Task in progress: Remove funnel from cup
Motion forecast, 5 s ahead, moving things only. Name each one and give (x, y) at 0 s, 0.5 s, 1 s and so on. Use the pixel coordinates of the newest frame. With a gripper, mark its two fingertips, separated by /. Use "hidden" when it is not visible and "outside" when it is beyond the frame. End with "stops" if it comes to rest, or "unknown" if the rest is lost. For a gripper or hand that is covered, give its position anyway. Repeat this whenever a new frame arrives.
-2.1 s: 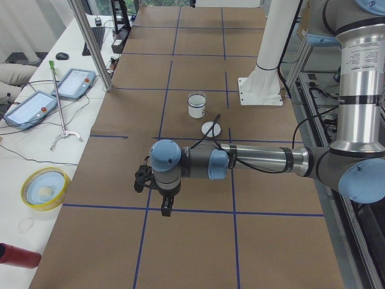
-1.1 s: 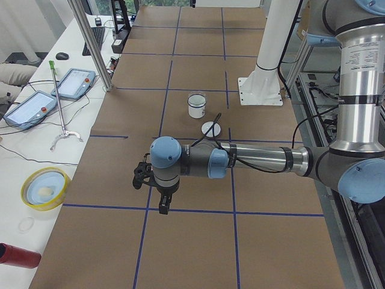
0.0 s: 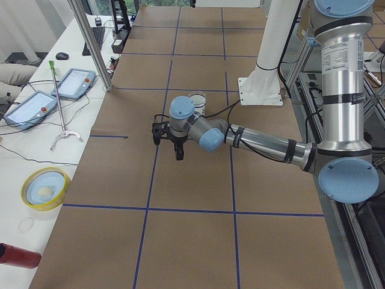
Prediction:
clear glass funnel: (197, 98) (197, 98) (197, 98) (197, 98) (197, 98) (197, 98) (190, 93) (182, 86) (172, 85) (159, 95) (147, 105)
robot's left gripper: (178, 158)/(176, 141) (178, 117)/(172, 103) (184, 94)/(177, 84) (191, 94)/(183, 85) (196, 97)/(188, 89) (196, 97)/(191, 93) (192, 90)/(192, 90) (187, 81)/(186, 81) (163, 76)/(163, 75) (145, 92)/(145, 91) (136, 101)/(136, 101)

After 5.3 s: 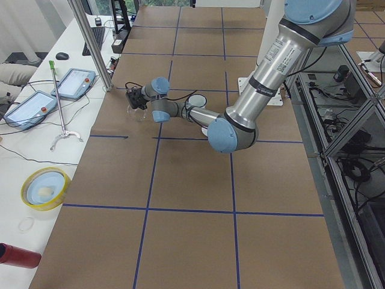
white round lid: (211, 129) (211, 129) (211, 129) (211, 129) (211, 129) (210, 128) (210, 125) (208, 116) (205, 109) (202, 103) (199, 97)
robot's left gripper: (134, 103)/(134, 102) (140, 106)/(136, 98) (163, 113)/(155, 100) (198, 129)/(190, 118) (212, 129)/(204, 120) (215, 129)/(208, 122) (213, 125)/(209, 121) (212, 115)/(208, 111) (206, 96)/(202, 93) (203, 95)/(200, 92) (202, 95)/(198, 92)

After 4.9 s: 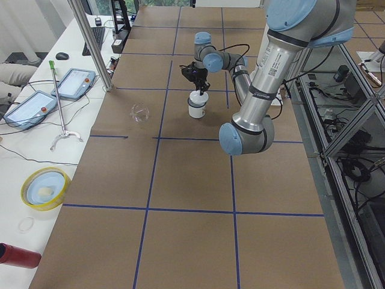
robot's left gripper: (202, 95)/(199, 92) (201, 97)/(198, 94) (201, 98)/(198, 95) (202, 99)/(197, 93) (193, 100)/(187, 90) (162, 133)/(163, 119) (160, 192)/(167, 172) (166, 202)/(174, 181) (165, 203)/(173, 182) (161, 209)/(170, 188) (168, 214)/(175, 192)

